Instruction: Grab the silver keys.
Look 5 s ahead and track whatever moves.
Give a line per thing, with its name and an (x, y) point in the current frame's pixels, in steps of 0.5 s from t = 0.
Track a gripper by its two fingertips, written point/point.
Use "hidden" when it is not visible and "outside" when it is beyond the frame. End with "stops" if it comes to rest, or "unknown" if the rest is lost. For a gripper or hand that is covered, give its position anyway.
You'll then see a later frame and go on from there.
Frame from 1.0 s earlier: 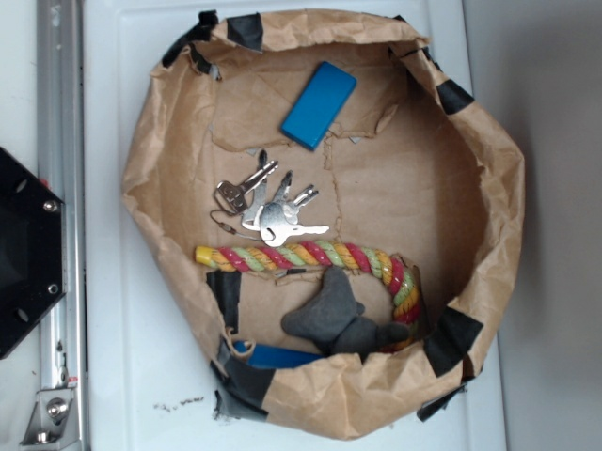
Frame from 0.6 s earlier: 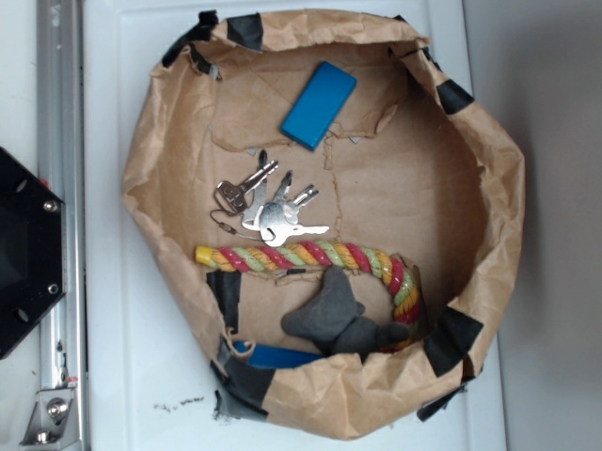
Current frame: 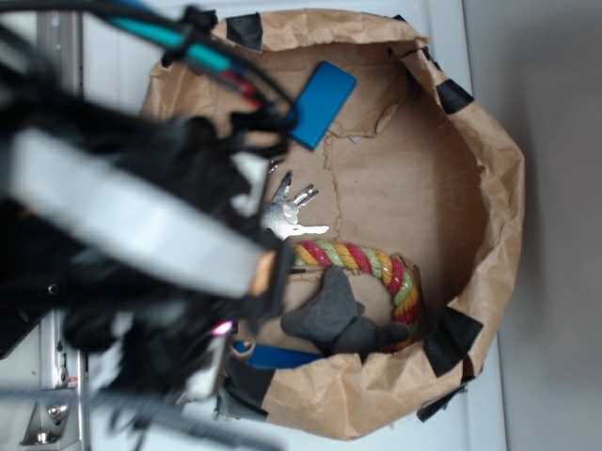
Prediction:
robot's right gripper: (233, 196)/(209, 324) (268, 179)/(239, 299) (285, 179)/(256, 292) (353, 114)/(327, 213) (292, 88)/(256, 174) (261, 102)/(226, 185) (265, 121)/(229, 203) (286, 140)/(257, 223) (288, 145)/(255, 226) (279, 143)/(242, 223) (275, 155)/(247, 236)

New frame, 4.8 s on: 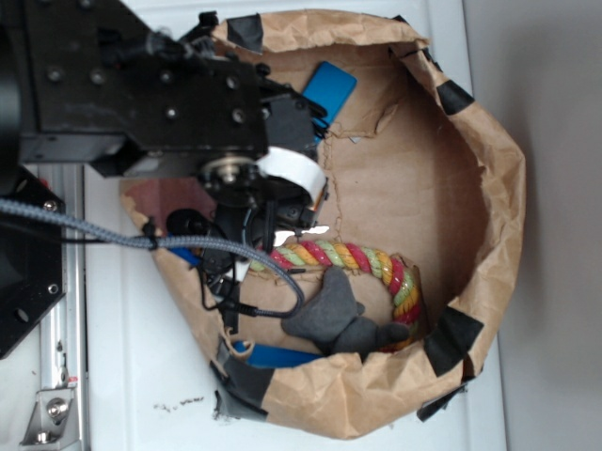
bunch of silver keys: (270, 203) (270, 203) (277, 199) (281, 195) (280, 195) (280, 196) (280, 198) (280, 199) (280, 200) hidden (397, 217)
robot's right gripper: (275, 152)/(245, 234) (281, 153)/(253, 233) (283, 156)/(252, 232) (276, 152)/(245, 226) (264, 154)/(232, 228) (278, 159)/(252, 232) (281, 160)/(254, 231) (274, 173)/(257, 220) (265, 186)/(257, 209) (264, 183)/(258, 203) (354, 210)/(357, 237)

